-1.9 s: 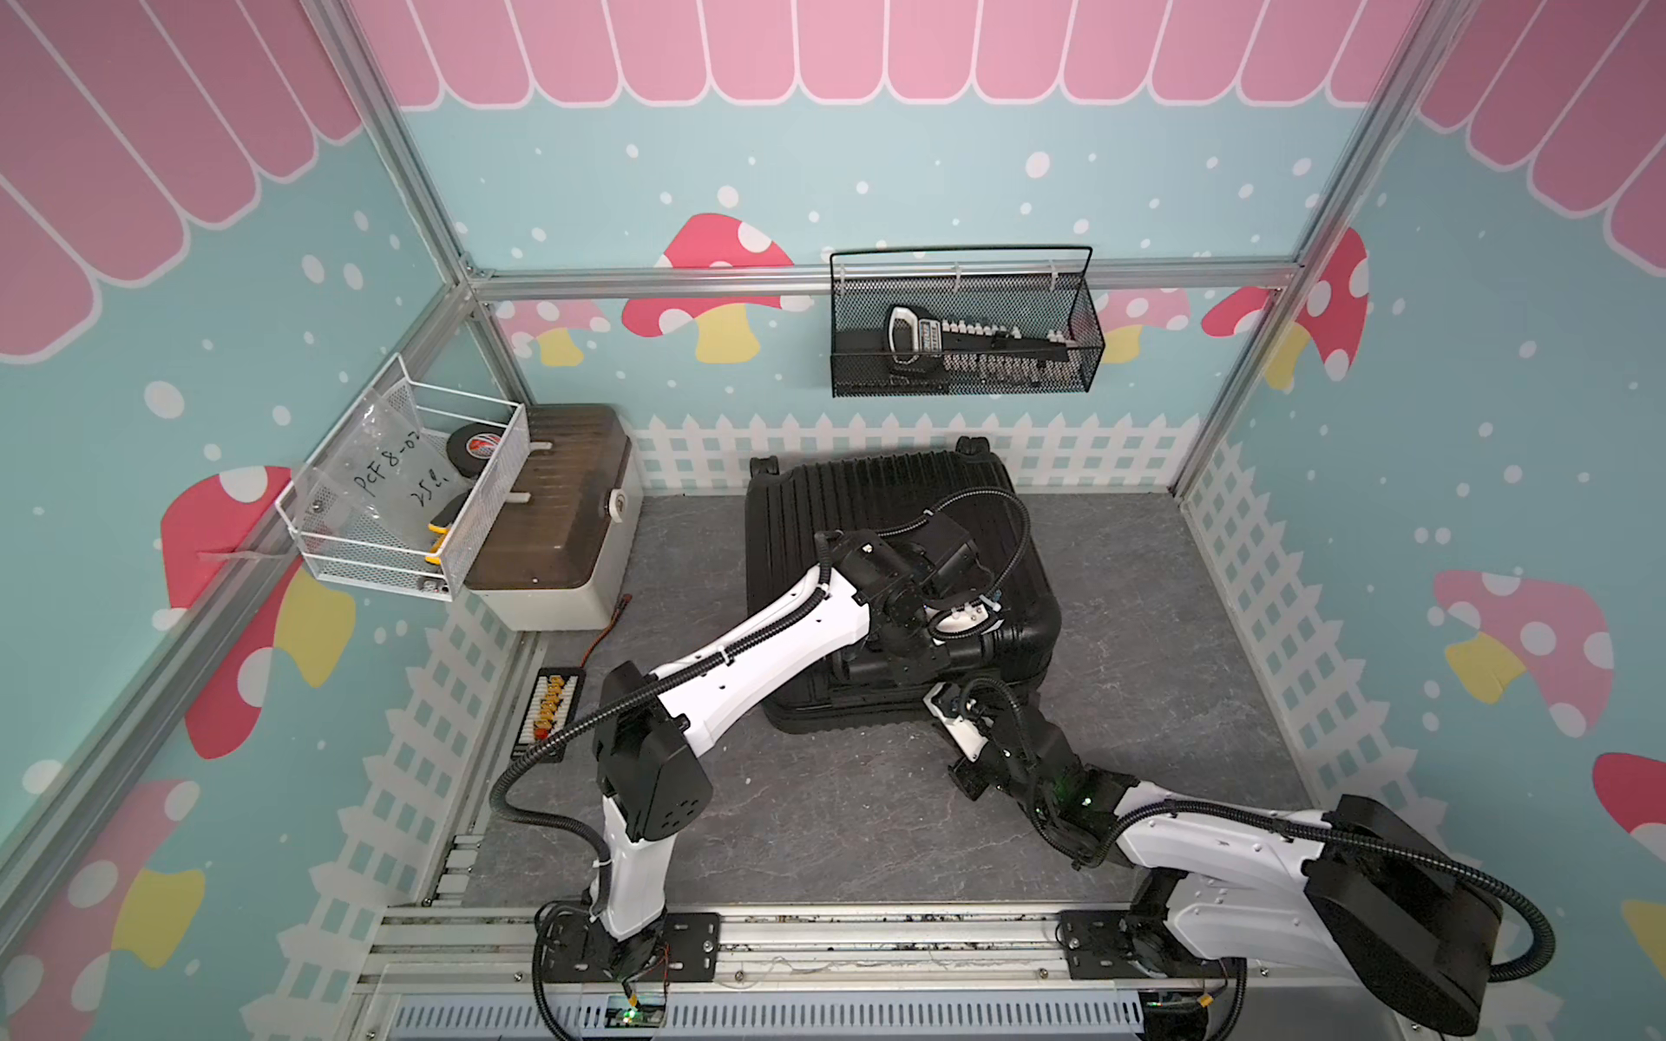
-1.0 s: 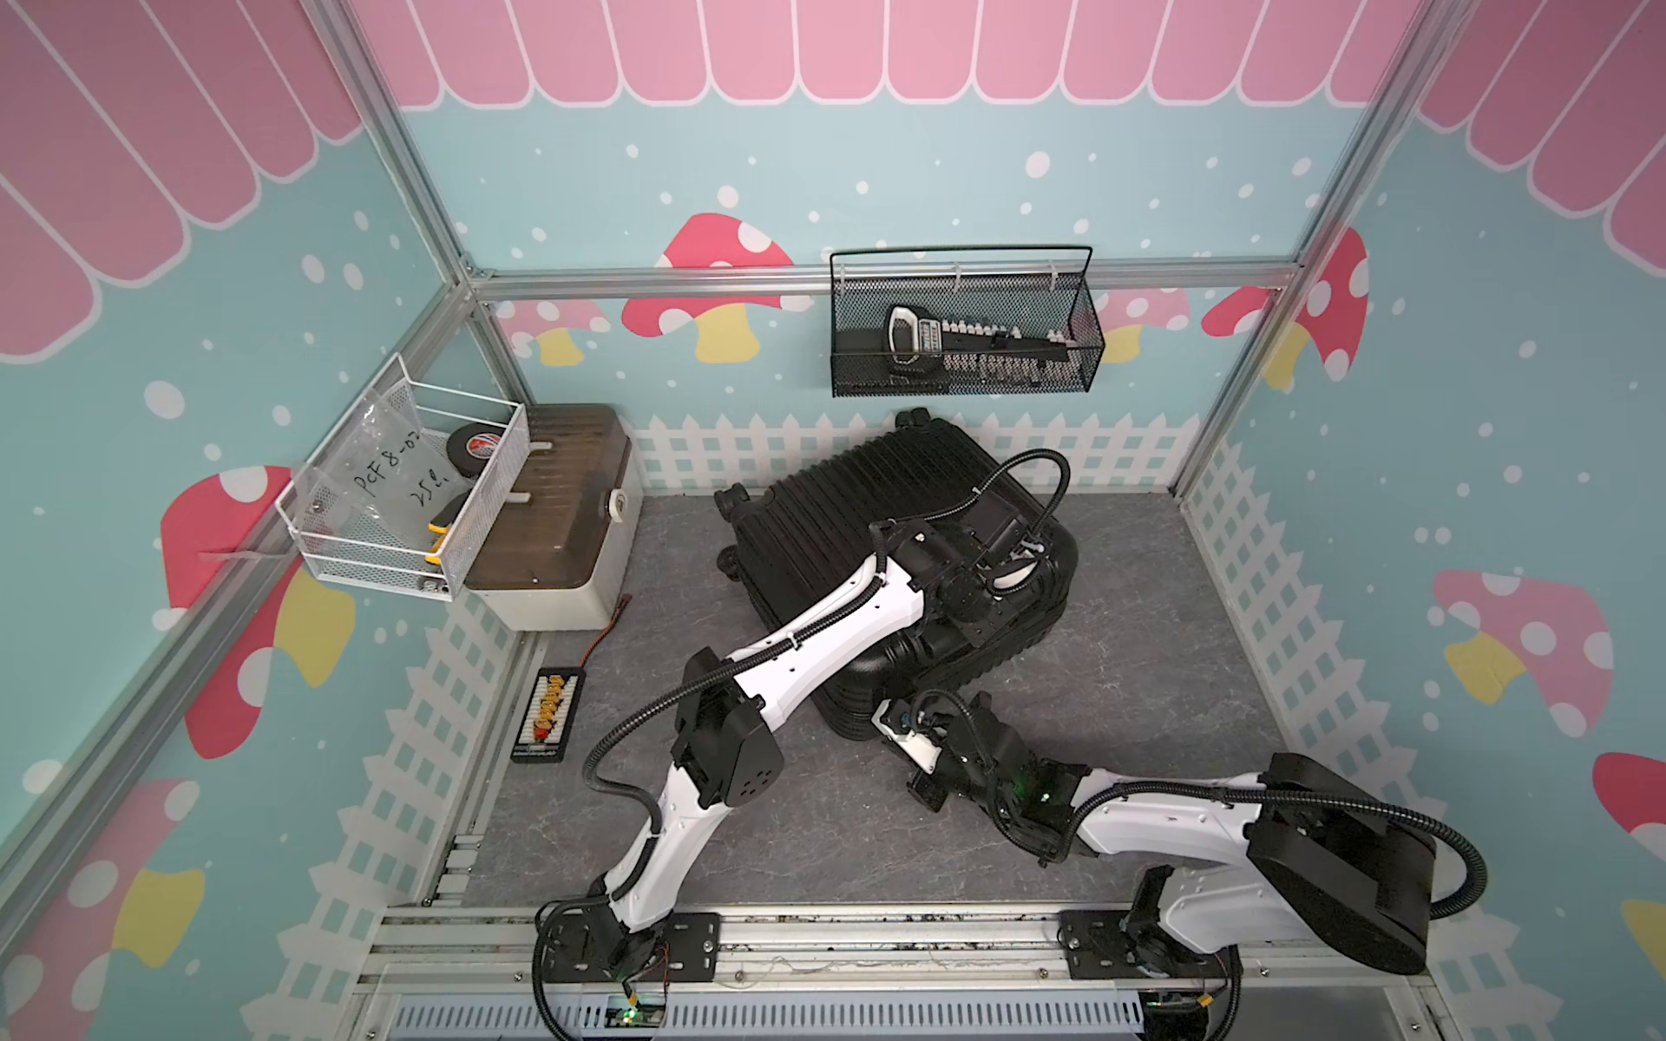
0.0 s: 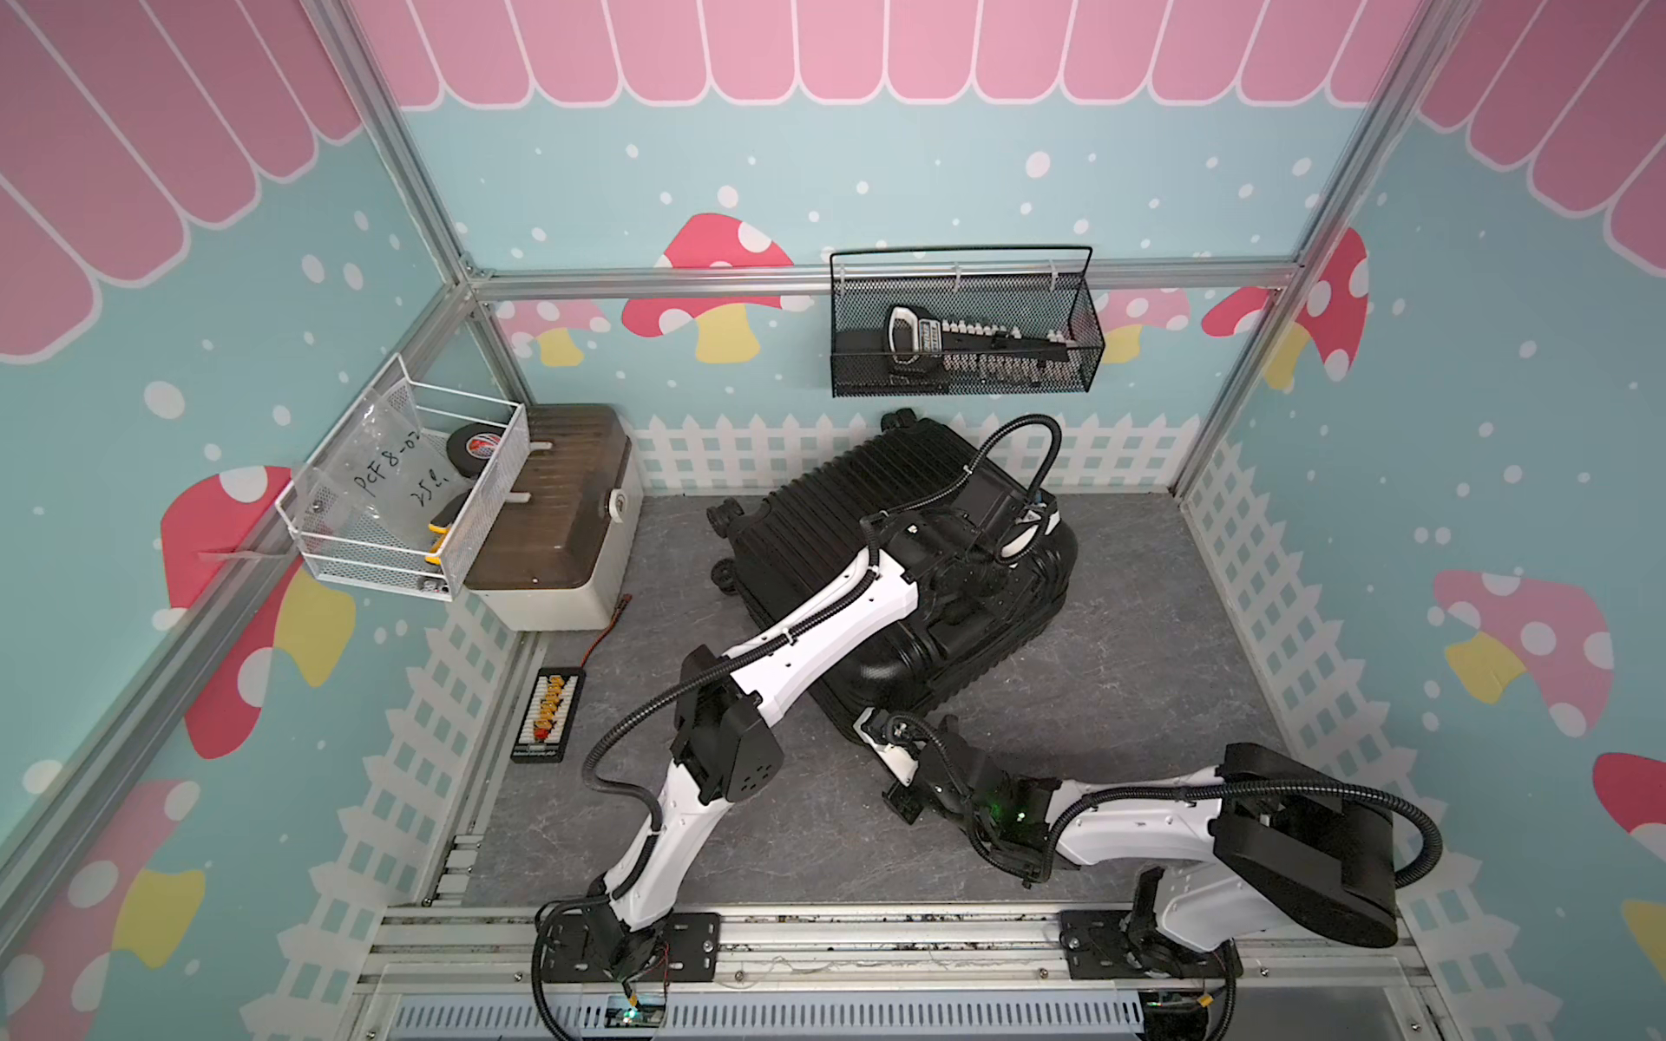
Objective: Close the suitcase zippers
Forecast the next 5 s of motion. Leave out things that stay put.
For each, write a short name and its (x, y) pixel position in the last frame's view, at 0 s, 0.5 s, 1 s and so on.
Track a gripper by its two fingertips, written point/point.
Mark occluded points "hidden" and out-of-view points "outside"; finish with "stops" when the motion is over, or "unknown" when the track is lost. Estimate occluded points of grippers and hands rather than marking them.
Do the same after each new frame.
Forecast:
robot's left gripper: (1006, 574)/(1037, 598) (908, 479)/(940, 494) (744, 452)/(763, 453) (751, 484)/(756, 484) (749, 517)/(754, 518) (756, 554)/(760, 555) (764, 595)/(769, 596) (746, 590)/(775, 603) (728, 589)/(741, 620) (741, 597)/(749, 651) (750, 617)/(756, 659)
robot's right gripper: (869, 748)/(870, 747) (865, 753)/(866, 751) (864, 753)/(866, 752) (865, 753)/(866, 751) (890, 757)/(891, 755) (955, 750)/(956, 748) (1006, 726)/(1007, 725) (1030, 720)/(1033, 719) stops

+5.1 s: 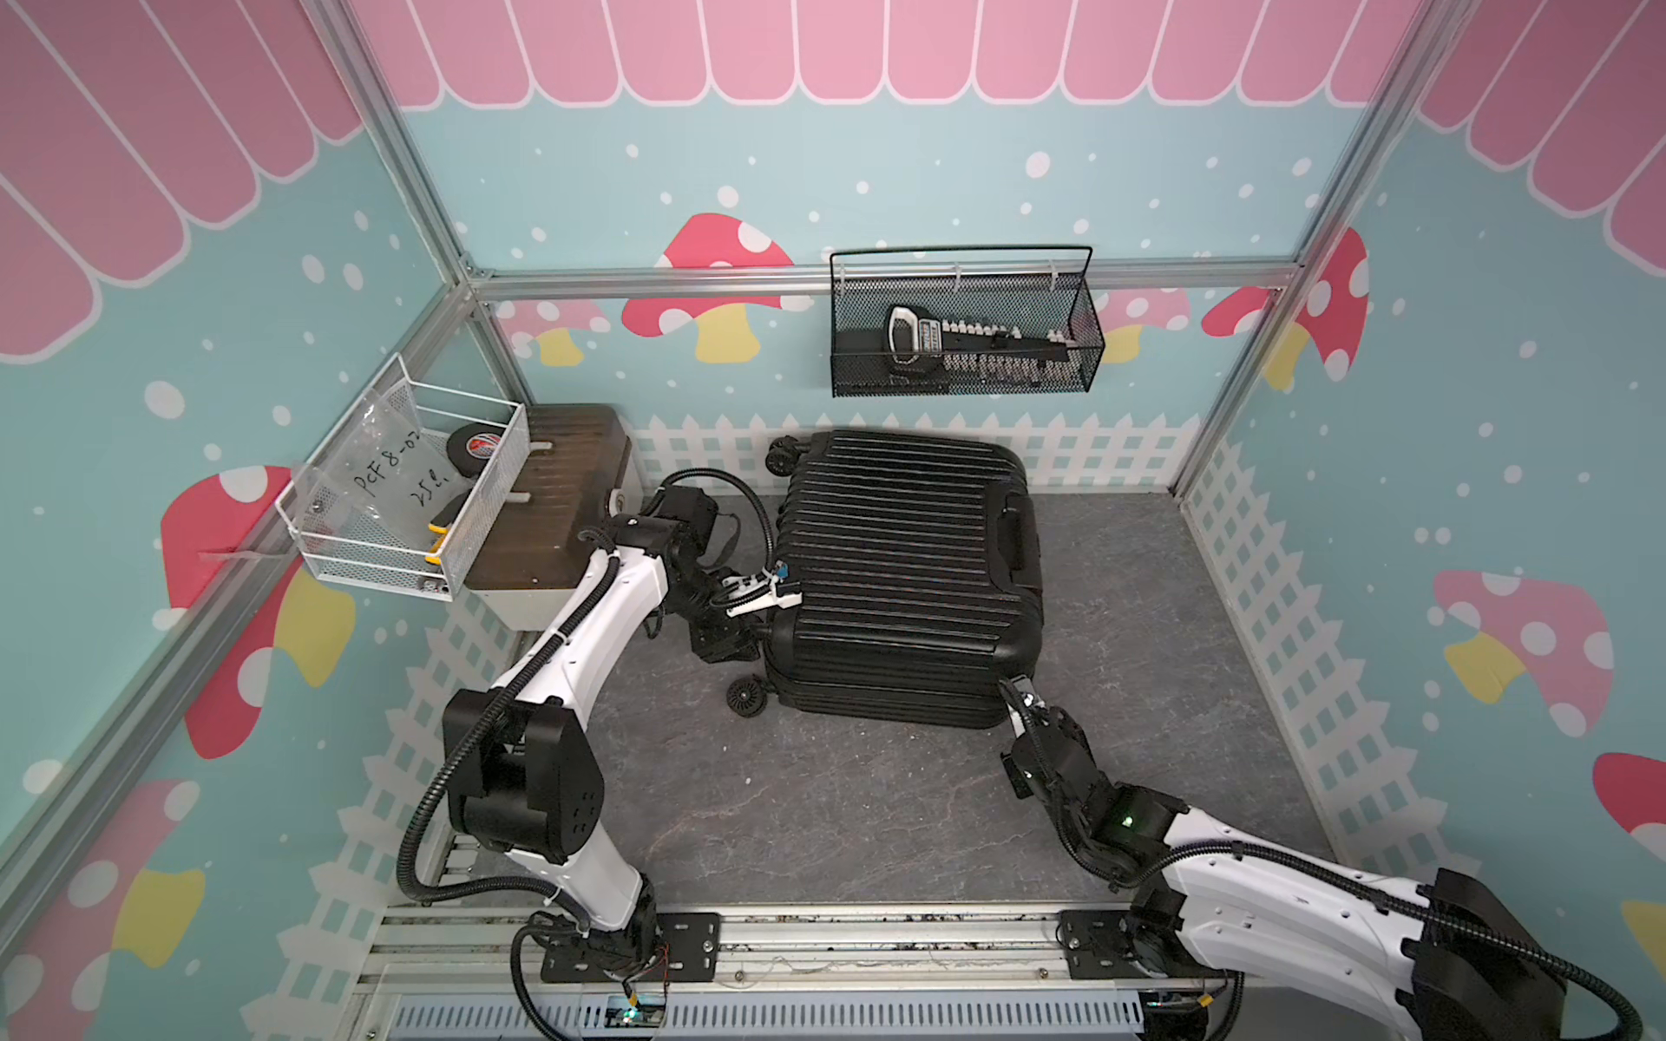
black hard-shell suitcase: (898, 575) (898, 576) (886, 578) (846, 566) stops
robot's left gripper: (749, 623)/(755, 657) (753, 640)/(762, 666) (763, 672)/(780, 696) (765, 675)/(786, 695) (777, 681)/(796, 701) stops
robot's right gripper: (1023, 721)/(1025, 720) (998, 721)/(1000, 720) (980, 720)/(984, 717) (969, 727)/(999, 709) (969, 701)/(997, 686) (958, 657)/(983, 647) (971, 648)/(979, 645) (970, 650)/(972, 649) (968, 659)/(970, 658) (962, 663)/(986, 650) (983, 646)/(1005, 639)

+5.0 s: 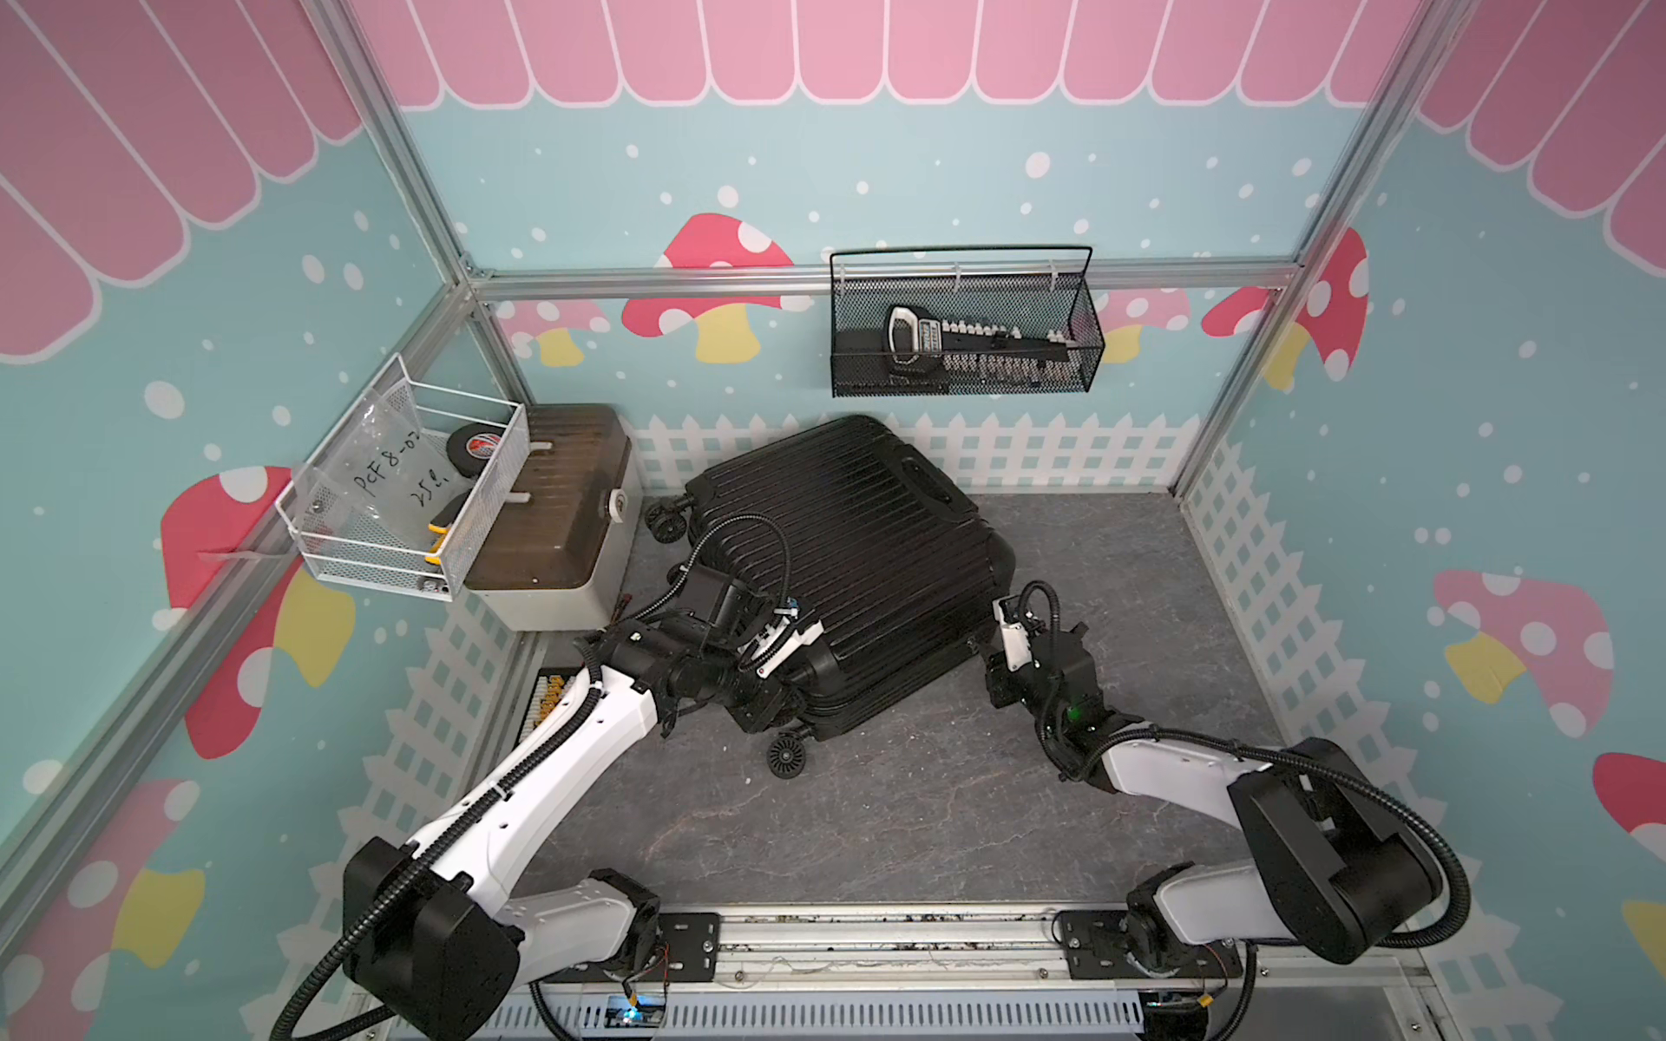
robot's right gripper: (983, 646)/(1005, 639) (977, 662)/(1002, 652) (961, 648)/(983, 639) (995, 633)/(1013, 631) (990, 645)/(1015, 636) (967, 647)/(989, 634) (960, 653)/(973, 644) (958, 649)/(970, 640) (958, 640)/(972, 631) (966, 640)/(966, 639) (966, 648)/(982, 639)

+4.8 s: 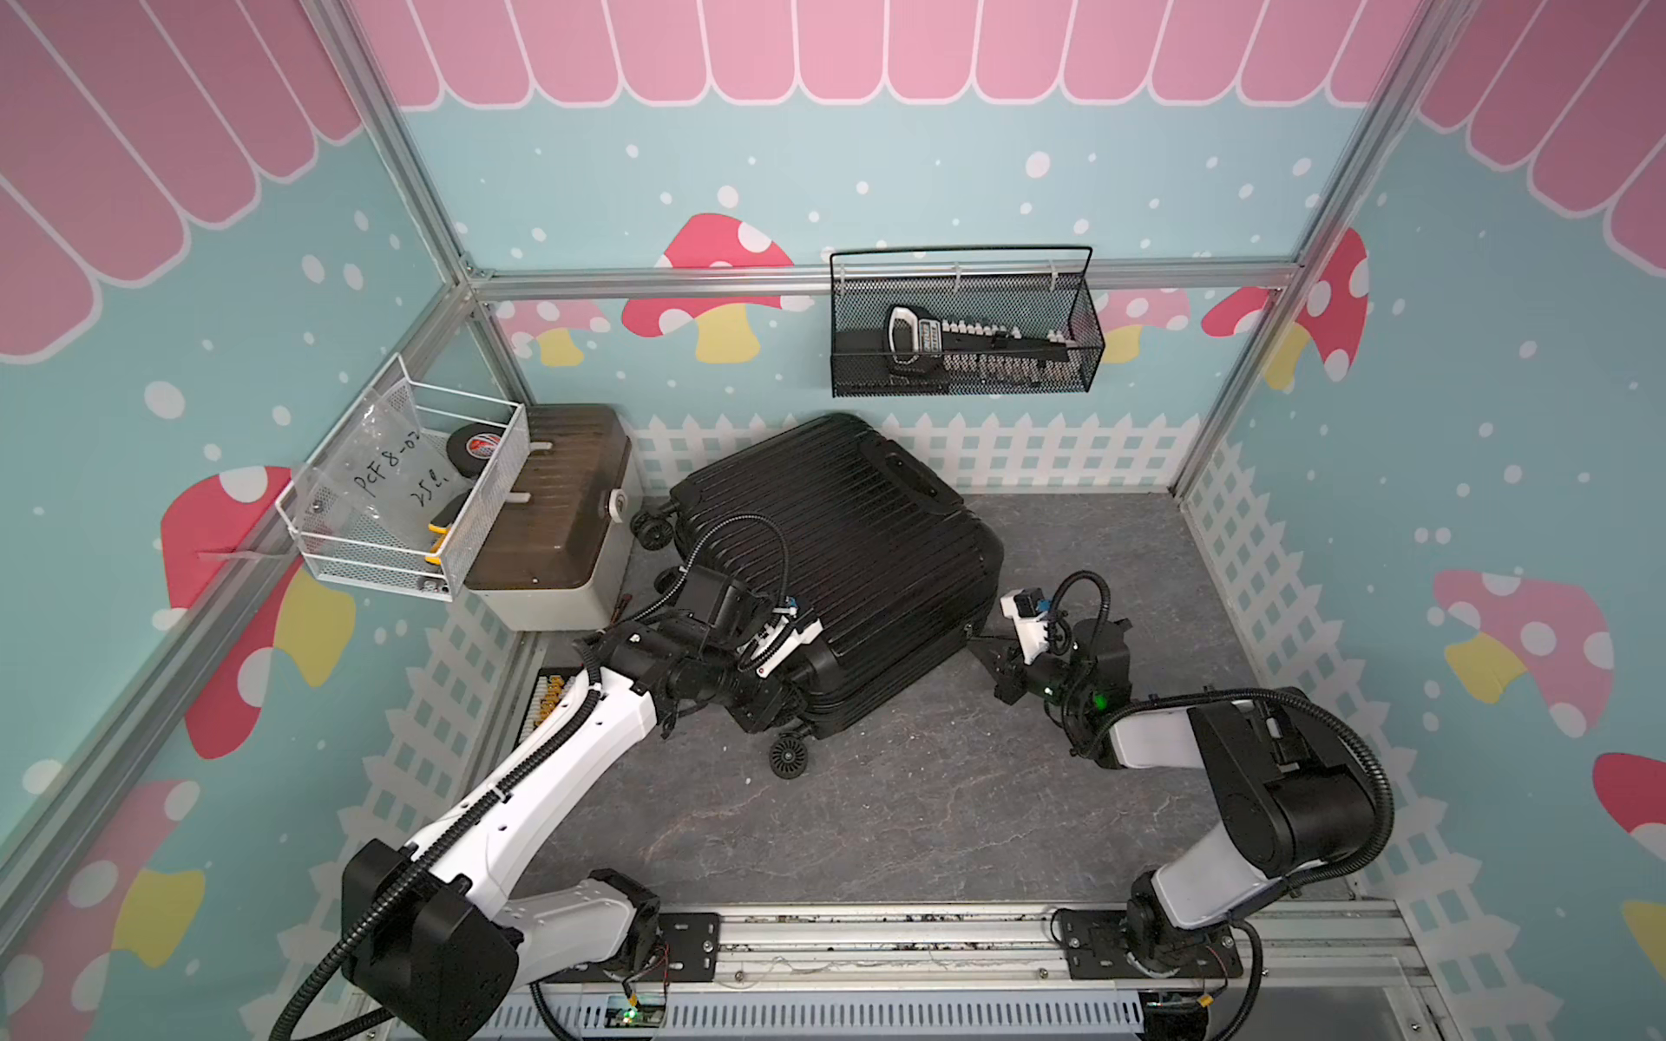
black hard-shell suitcase: (830, 570) (827, 579) (825, 585) (825, 587) (834, 586) (848, 581) (859, 572) (870, 562) (880, 552) stops
robot's left gripper: (784, 686)/(802, 706) (786, 691)/(803, 712) (786, 705)/(801, 729) (786, 707)/(801, 731) (787, 709)/(803, 733) (814, 701)/(833, 722) (852, 677)/(874, 696) (890, 666)/(914, 681) (904, 662)/(928, 675) (922, 655)/(946, 667) (931, 659)/(954, 670)
robot's right gripper: (970, 643)/(972, 641) (960, 644)/(978, 633) (958, 649)/(967, 641) (964, 647)/(967, 645) (966, 658)/(968, 656) (947, 678)/(950, 676) (910, 712)/(912, 709) (898, 714)/(899, 713) (901, 700)/(903, 699) (912, 687)/(914, 686) (917, 686)/(918, 685)

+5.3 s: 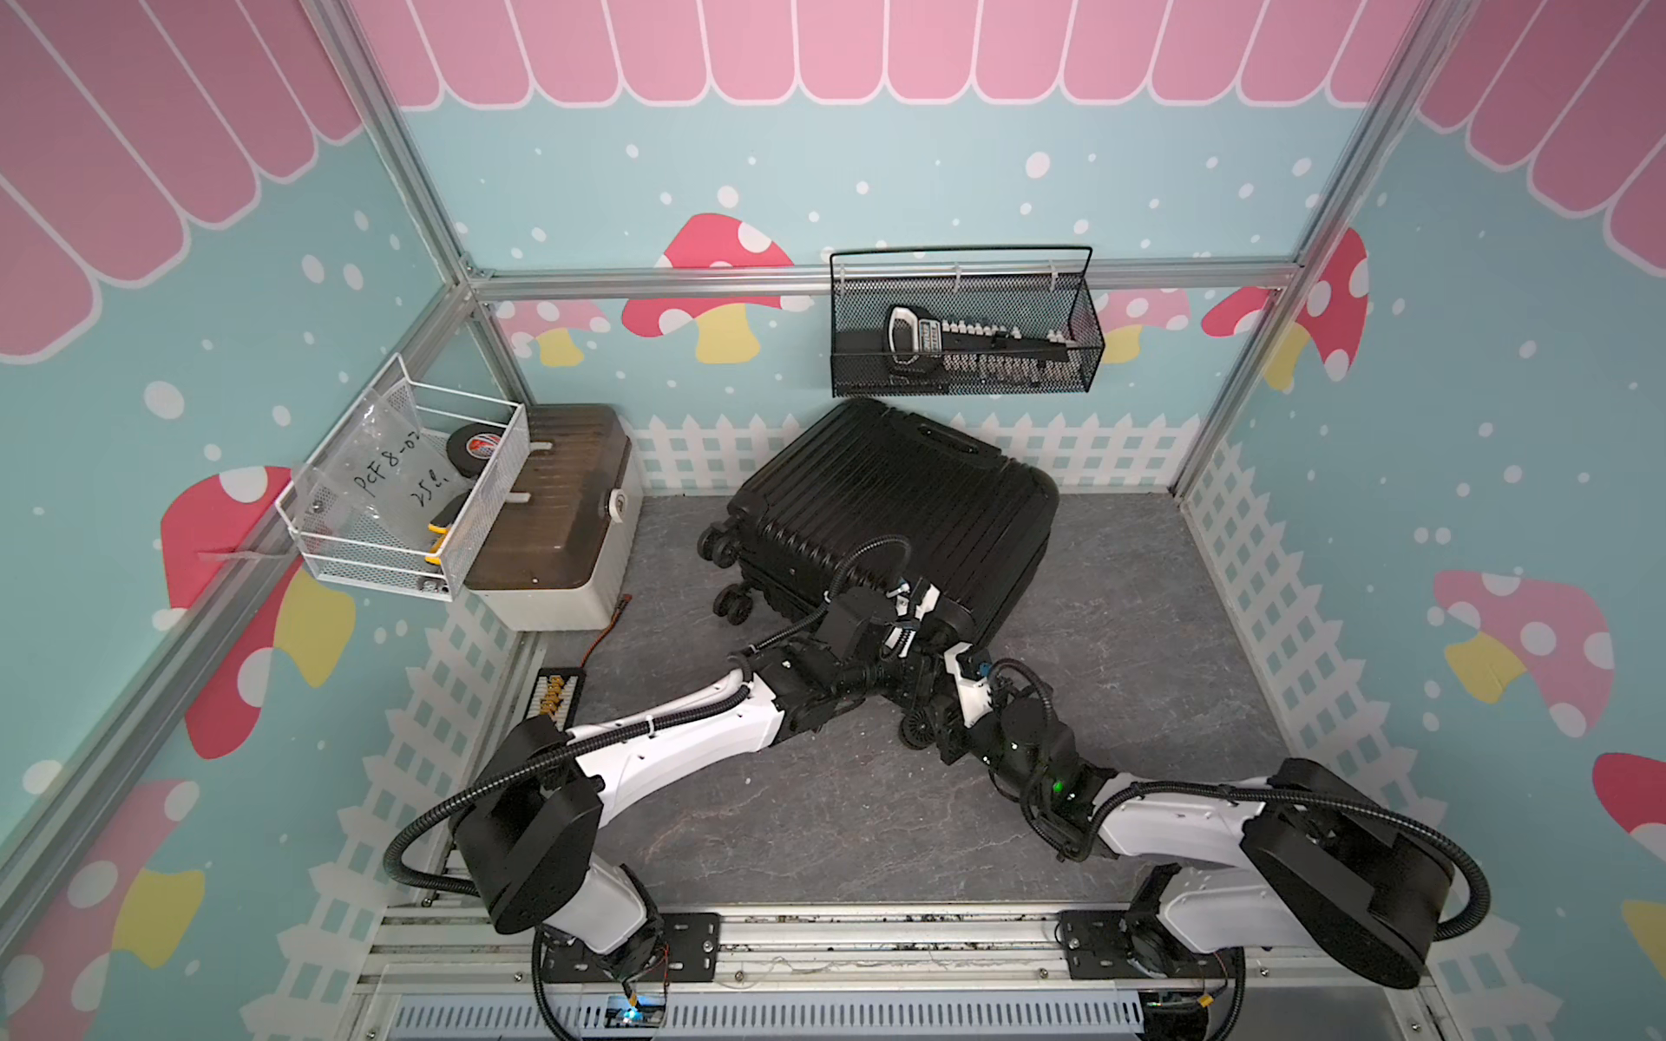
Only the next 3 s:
robot's left gripper: (930, 656)/(957, 670) (924, 613)/(968, 654) (691, 572)/(756, 569) (612, 648)/(677, 634) (626, 653)/(690, 643) (639, 633)/(701, 627) (632, 618)/(695, 609)
robot's right gripper: (916, 688)/(928, 680) (978, 694)/(1008, 686) (1057, 678)/(1098, 680) (1127, 644)/(1174, 654) (1108, 647)/(1153, 652) (1086, 637)/(1144, 641) (1084, 629)/(1150, 634)

